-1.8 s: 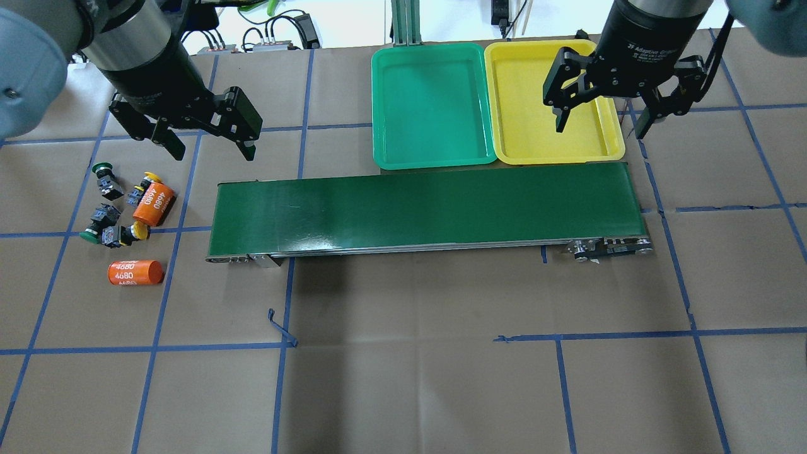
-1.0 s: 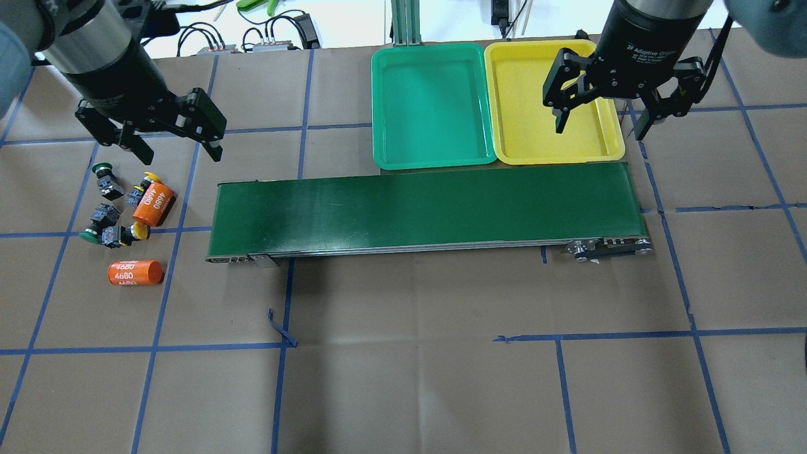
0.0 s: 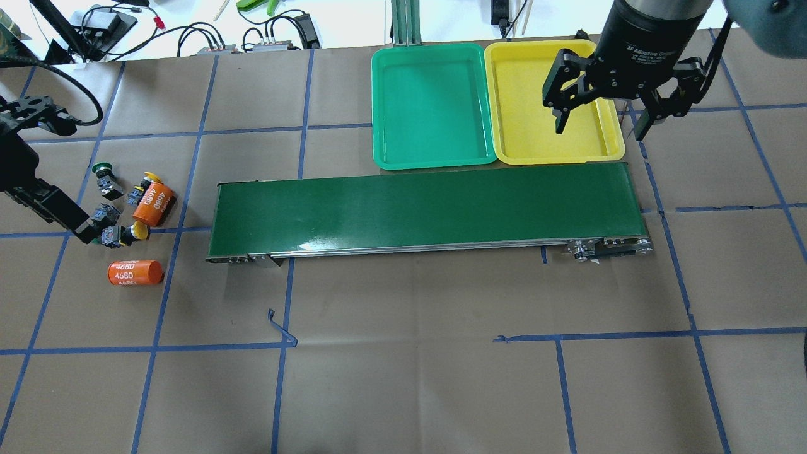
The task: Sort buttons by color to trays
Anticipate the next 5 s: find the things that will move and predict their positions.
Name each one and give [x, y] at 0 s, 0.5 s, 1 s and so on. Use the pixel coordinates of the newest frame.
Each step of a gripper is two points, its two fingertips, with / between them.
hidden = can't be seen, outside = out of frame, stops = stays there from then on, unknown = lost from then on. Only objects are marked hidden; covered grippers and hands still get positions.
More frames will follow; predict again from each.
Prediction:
orange cylinder marked 4680: [135, 272] [135, 272] [135, 272] [135, 272] [135, 272] [135, 266] [148, 223] [204, 217] [248, 215] [255, 219] [285, 216]
robot's left gripper: [60, 222]/[96, 238] [81, 224]/[91, 257] [118, 231]/[110, 268] [139, 240]/[126, 277] [145, 256]/[133, 290] [139, 259]/[132, 279] [150, 217]/[141, 238] [218, 201]/[210, 221] [248, 206]/[243, 227] [235, 193]/[229, 230] [165, 185]/[173, 220]
robot's right gripper: [561, 129]/[633, 135] [561, 129]/[633, 135] [561, 129]/[633, 135] [561, 129]/[633, 136] [561, 130]/[633, 136] [561, 130]/[633, 136] [561, 130]/[632, 136] [558, 134]/[628, 137] [557, 156]/[619, 142] [551, 186]/[586, 148] [532, 214]/[535, 162]

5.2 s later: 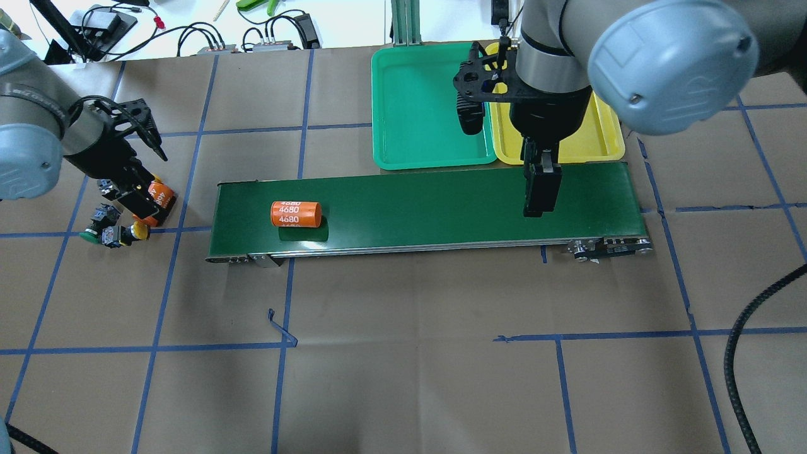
orange cylinder marked 4680: [296, 214] [328, 212] [342, 211] [380, 209] [406, 206] [433, 202] [453, 201] [475, 200] [513, 198] [540, 196] [556, 195]
orange cylinder marked 4680: [154, 203] [154, 203] [154, 203] [155, 205] [159, 207] [161, 206] [159, 192] [195, 191] [277, 208] [295, 218] [316, 216]
robot's left gripper: [144, 184]/[161, 214] [124, 179]/[151, 201] [130, 191]/[157, 211] [140, 199]/[170, 213] [152, 207]/[182, 218] [158, 208]/[175, 215] [155, 188]/[168, 202] [229, 180]/[233, 199] [275, 207]/[273, 227] [267, 196]/[265, 232] [193, 186]/[200, 222]
robot's right gripper: [530, 210]/[524, 158] [521, 204]/[508, 154] [509, 198]/[497, 147] [506, 201]/[495, 149] [506, 204]/[498, 152] [504, 208]/[500, 156] [506, 217]/[502, 164] stops

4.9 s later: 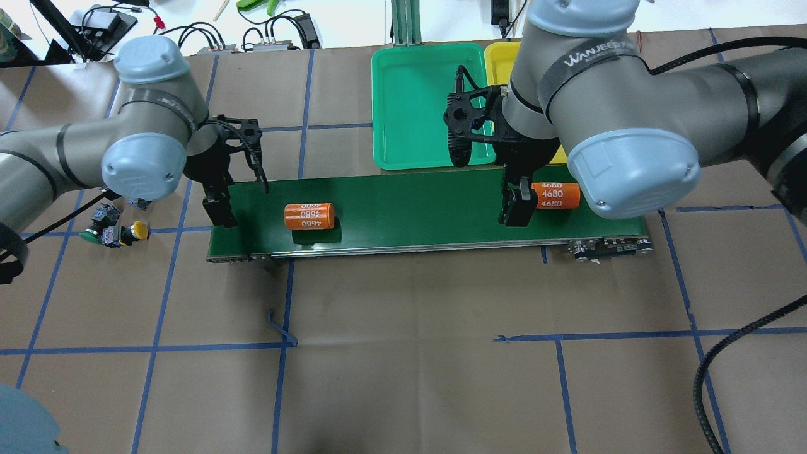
orange cylinder marked 4680: [556, 195] hidden hidden hidden [687, 206] [687, 203] [687, 203] [687, 203] [687, 203] [687, 203] hidden
orange cylinder marked 4680: [309, 217] [334, 215] [358, 214] [388, 212] [419, 211] [446, 209] [472, 208] [499, 207] [527, 206] [555, 204] [582, 202]
yellow push button: [125, 235] [125, 235] [125, 235] [125, 229] [125, 221] [153, 196] [235, 194] [273, 210] [303, 216] [329, 214] [356, 213]
robot's left gripper: [220, 187]/[225, 224] [148, 192]/[152, 227] [123, 202]/[121, 238] [127, 219]/[124, 250] [130, 221]/[128, 237] [157, 199]/[155, 216] [235, 195]/[231, 212] [277, 210]/[274, 230] [246, 192]/[245, 221] [167, 165]/[181, 193] [122, 165]/[147, 184]
robot's right gripper: [505, 219]/[501, 166] [503, 223]/[500, 170] [483, 216]/[482, 163] [471, 207]/[471, 153] [487, 193]/[485, 140] [521, 188]/[515, 135] [525, 188]/[518, 136] [524, 190]/[517, 137] [523, 192]/[516, 139] [516, 194]/[510, 141] [482, 195]/[479, 145]

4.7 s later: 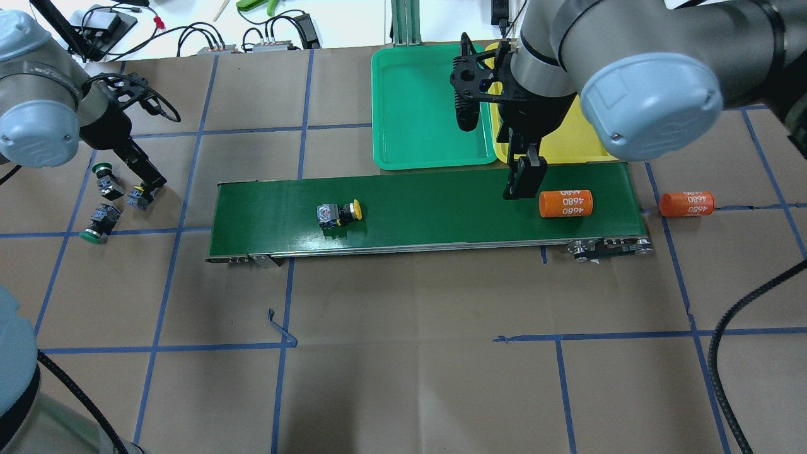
orange cylinder marked 4680: [565, 203] [592, 202] [620, 201] [646, 214] [668, 255] [678, 292] [679, 308] stops
yellow push button: [339, 213] [366, 212] [394, 211] [420, 210] [445, 209] [467, 199] [491, 175] [529, 135] [546, 118] [547, 122] [548, 126]
yellow push button: [145, 192] [145, 189] [144, 187] [157, 182] [202, 184] [247, 210] [269, 216] [297, 215] [324, 214] [345, 212] [366, 211]
robot's left gripper: [142, 160]/[163, 184] [124, 173]/[149, 190] [137, 190]/[156, 200] [145, 184]/[155, 191] [200, 185]/[204, 198] [244, 205]/[244, 219] [244, 195]/[244, 228] [155, 181]/[167, 215] [90, 189]/[114, 214] [89, 203]/[117, 222] [92, 212]/[118, 228]
robot's right gripper: [509, 195]/[503, 143] [458, 196]/[457, 148] [423, 208]/[422, 163] [428, 220]/[420, 179] [455, 231]/[448, 193] [475, 209]/[472, 194] [508, 180]/[505, 164] [552, 136]/[547, 121] [561, 129]/[557, 115] [569, 130]/[561, 96] [507, 146]/[502, 104]

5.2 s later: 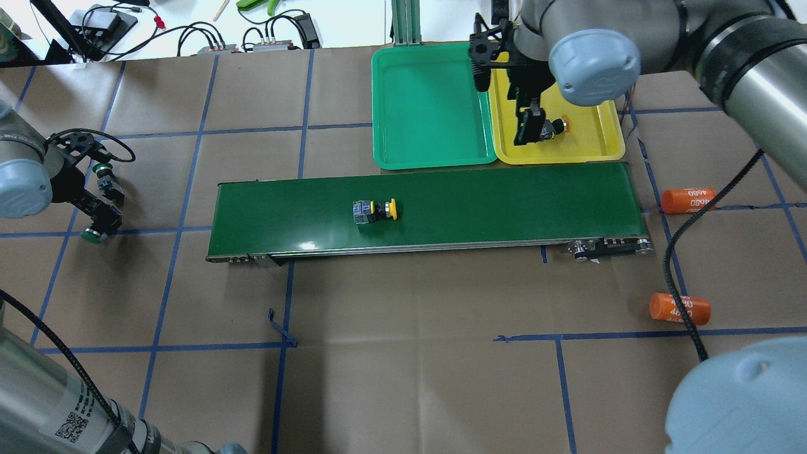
yellow push button: [375, 211] [413, 210] [437, 209] [460, 205] [498, 185] [538, 145] [565, 107] [554, 90] [542, 90] [540, 92] hidden
green push button: [100, 223] [118, 207] [165, 196] [229, 198] [285, 215] [313, 214] [333, 212] [362, 210] [394, 208] [421, 207] [446, 207]
green push button: [107, 180] hidden hidden [107, 180] hidden [107, 180] [107, 180] [107, 180] [104, 184] [112, 189] [154, 194]
robot's left gripper: [97, 216]/[115, 227] [109, 208]/[118, 216] [193, 186]/[197, 198] [263, 200]/[262, 214] [244, 196]/[245, 225] [179, 166]/[175, 201] [139, 156]/[121, 190] [123, 168]/[97, 199] [113, 187]/[89, 213] [107, 193]/[97, 204] [118, 188]/[111, 201]
robot's right gripper: [482, 158]/[479, 115] [441, 196]/[441, 153] [441, 221]/[439, 178] [466, 223]/[463, 183] [490, 194]/[488, 179] [533, 161]/[529, 145] [568, 100]/[563, 86] [549, 85]/[545, 72] [546, 93]/[537, 63] [567, 120]/[555, 82] [560, 178]/[554, 135]

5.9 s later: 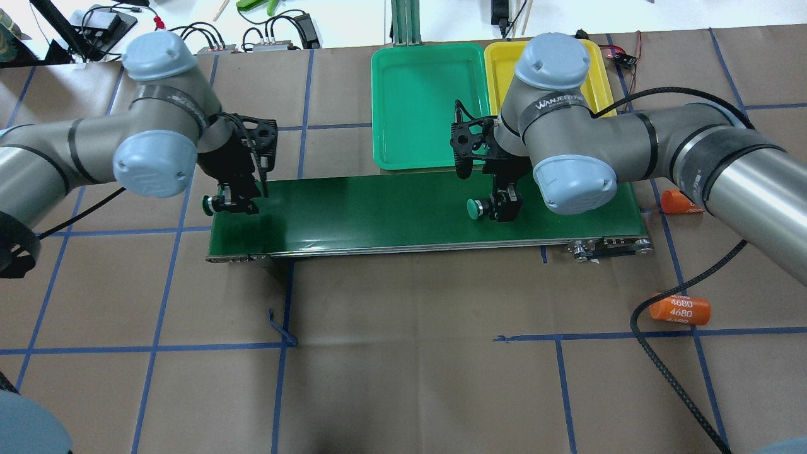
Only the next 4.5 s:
green push button: [489, 208] [513, 192] [537, 175] [561, 159] [521, 138] [480, 118] [433, 127] stops
green push button: [227, 203] [261, 208] [295, 212] [329, 217] [348, 216] [367, 214] [410, 211] [437, 210] [462, 209] [472, 208]
robot's left gripper: [257, 199]/[256, 213] [291, 209]/[290, 227] [275, 191]/[288, 229] [229, 179]/[268, 207] [188, 162]/[250, 168] [183, 156]/[247, 154] [177, 153]/[242, 152] [164, 152]/[230, 150] stops
robot's right gripper: [496, 215]/[489, 173] [513, 218]/[504, 180] [541, 211]/[535, 188] [557, 170]/[553, 154] [504, 129]/[500, 113] [451, 131]/[448, 115] [464, 134]/[457, 94] [490, 161]/[481, 120] [485, 208]/[478, 167] [497, 225]/[491, 185]

